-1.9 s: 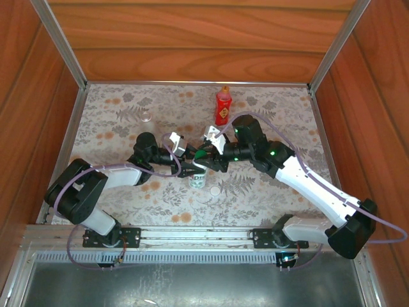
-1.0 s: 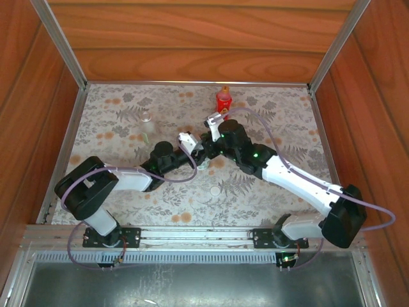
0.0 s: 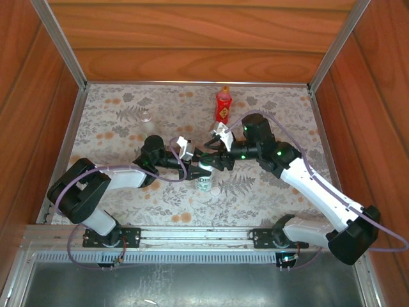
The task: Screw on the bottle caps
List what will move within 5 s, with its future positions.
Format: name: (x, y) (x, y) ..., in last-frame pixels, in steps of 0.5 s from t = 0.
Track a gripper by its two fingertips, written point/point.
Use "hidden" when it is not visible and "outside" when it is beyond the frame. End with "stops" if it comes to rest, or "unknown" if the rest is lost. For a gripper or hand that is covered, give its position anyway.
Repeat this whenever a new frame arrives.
white bottle with green label: (204, 175) (206, 168) (208, 160) (208, 156) (204, 164) (202, 168) (210, 159) (207, 128) (199, 116) stops
green bottle cap: (207, 159) (209, 151) (210, 143) (211, 138) (207, 147) (205, 151) (212, 144) (208, 113) (199, 100) hidden (201, 100)
robot's left gripper: (213, 161)/(211, 173) (213, 161)/(211, 173) (214, 140)/(219, 150) (214, 138)/(220, 148) (210, 150)/(212, 161) (211, 153)/(212, 165) (204, 143)/(210, 166) (174, 147)/(189, 165) (158, 146)/(177, 160) (150, 143)/(170, 155) (129, 124)/(152, 132)
robot's right gripper: (200, 160)/(205, 147) (201, 161)/(203, 153) (203, 138)/(209, 132) (205, 137)/(214, 131) (205, 151)/(215, 135) (200, 157)/(206, 148) (208, 149)/(214, 142) (205, 114)/(213, 110) (195, 102)/(202, 98) (191, 103)/(207, 94) (196, 110)/(215, 96)

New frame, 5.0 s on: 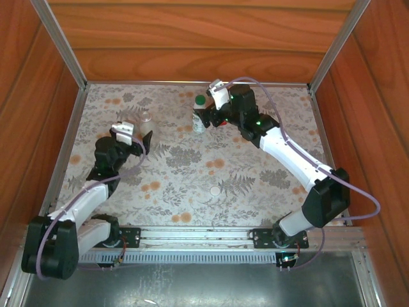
clear plastic bottle: (149, 130) (149, 130) (151, 131) (152, 132) (154, 133) (167, 145) (180, 157) (191, 166) stops
robot's left gripper: (129, 123)/(151, 132) (137, 114)/(156, 125) (141, 118)/(157, 128) (145, 118)/(155, 126) (157, 122)/(166, 132) (191, 146)/(195, 159) (193, 153)/(196, 167) (190, 152)/(195, 171) (188, 150)/(193, 168) (190, 150)/(195, 166) (193, 151)/(196, 165)
robot's right gripper: (196, 110)/(215, 96) (197, 115)/(215, 101) (196, 116)/(214, 102) (196, 116)/(213, 102) (202, 126)/(220, 113) (218, 144)/(236, 133) stops

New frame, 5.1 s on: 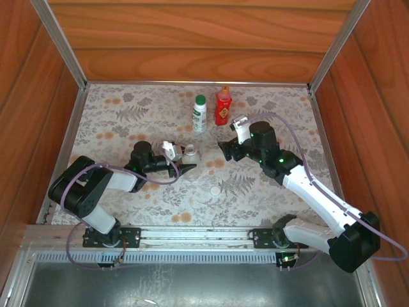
robot's right gripper: (219, 143)/(238, 133) (218, 146)/(237, 135) (213, 182)/(229, 172) (210, 194)/(223, 184) (211, 194)/(220, 187) (211, 191)/(219, 186) (209, 189)/(219, 182) (210, 192)/(219, 186) (210, 191)/(218, 187) (211, 192)/(218, 187) (211, 187)/(219, 183)

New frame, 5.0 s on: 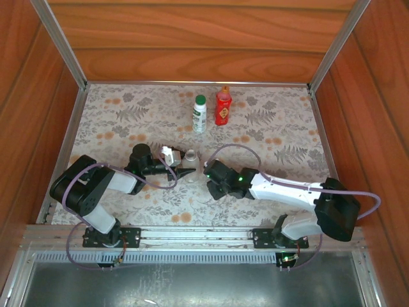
robot's right gripper: (211, 187)/(219, 182) (203, 166)/(211, 161) (191, 153)/(198, 147) (187, 155)/(195, 148) (187, 156)/(193, 149) (187, 156)/(193, 149) (186, 155)/(192, 148) (185, 155)/(193, 147) (184, 154)/(197, 143) (194, 152)/(201, 147) (194, 153)/(201, 149)

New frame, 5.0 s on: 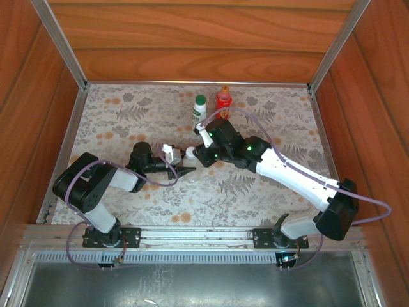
clear plastic bottle: (192, 166) (192, 166) (192, 166) (192, 166) (192, 166) (192, 166) (192, 167) (192, 167) (193, 172) (193, 175) (193, 176)
white bottle cap: (191, 153) (191, 153) (191, 153) (192, 153) (192, 153) (191, 153) (191, 153) (192, 153) (192, 158) (192, 161) (192, 162)
robot's left gripper: (194, 156)/(196, 169) (194, 157)/(196, 169) (194, 157)/(196, 169) (195, 157)/(196, 169) (195, 157)/(196, 169) (195, 157)/(196, 169) (195, 157)/(196, 170) (195, 158)/(196, 170) (198, 166)/(196, 178) stops
robot's right gripper: (194, 153)/(201, 149) (193, 151)/(197, 149) (194, 154)/(197, 153) (193, 150)/(199, 147) (195, 154)/(197, 153) (194, 150)/(199, 148) (194, 152)/(196, 151) (197, 163)/(204, 155) (193, 167)/(193, 148) (190, 168)/(189, 156) (190, 168)/(189, 156)

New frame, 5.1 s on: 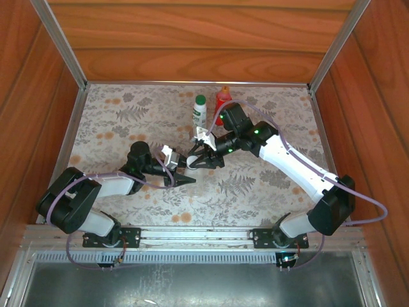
clear plastic bottle: (193, 176) (196, 166) (198, 156) (200, 161) (201, 176) (201, 161) (201, 153) (199, 173) (200, 177) (199, 167) (201, 154)
white bottle cap: (192, 162) (196, 152) (199, 141) (200, 145) (199, 159) (201, 145) (202, 137) (198, 155) (198, 159) (199, 152) (201, 138)
robot's left gripper: (198, 167)/(195, 180) (197, 158)/(198, 170) (201, 140)/(207, 150) (206, 156)/(207, 169) (205, 164)/(202, 178) (204, 148)/(207, 160) (203, 141)/(208, 152) (203, 161)/(202, 174) (203, 166)/(201, 179) (204, 156)/(205, 169) (205, 145)/(209, 156)
robot's right gripper: (190, 167)/(189, 157) (190, 157)/(192, 149) (196, 136)/(204, 130) (197, 160)/(204, 141) (194, 164)/(196, 151) (196, 148)/(201, 139) (197, 140)/(207, 131) (194, 161)/(199, 145) (192, 163)/(196, 151) (194, 154)/(198, 146) (197, 136)/(206, 130)

